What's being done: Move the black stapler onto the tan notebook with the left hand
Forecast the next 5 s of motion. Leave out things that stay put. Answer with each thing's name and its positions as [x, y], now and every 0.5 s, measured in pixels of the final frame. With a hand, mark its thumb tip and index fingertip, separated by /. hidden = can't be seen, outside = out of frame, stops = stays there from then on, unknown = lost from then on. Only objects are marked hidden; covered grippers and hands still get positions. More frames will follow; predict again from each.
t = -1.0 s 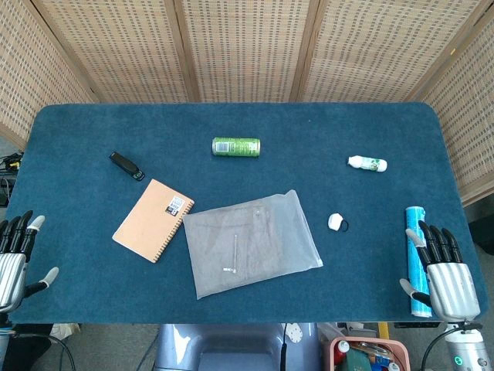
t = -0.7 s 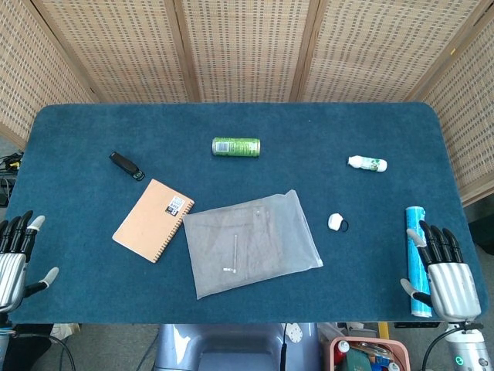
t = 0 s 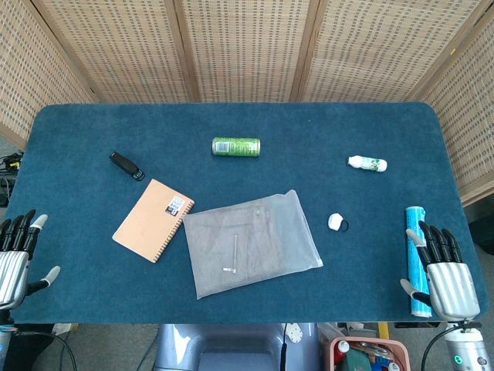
black stapler: [127, 166] [127, 166] [127, 166] [127, 166] [127, 166] [127, 165] [133, 160] [150, 171] [155, 200] [140, 210] [141, 219]
left robot hand: [59, 267]/[46, 216] [58, 248]/[49, 198] [66, 196]/[69, 159] [95, 178]/[102, 146] [120, 177]/[129, 149] [130, 177]/[138, 157] [136, 172]/[141, 156] [154, 181]/[158, 165] [158, 210]/[162, 191] [143, 220]/[145, 198] [144, 228]/[141, 202]
right robot hand: [401, 281]/[407, 230] [403, 280]/[408, 229] [409, 275]/[415, 226] [416, 273]/[424, 224] [426, 271]/[436, 224] [430, 269]/[442, 222] [429, 268]/[441, 220] [427, 268]/[440, 220] [425, 269]/[438, 220] [425, 270]/[440, 221] [427, 270]/[443, 221]

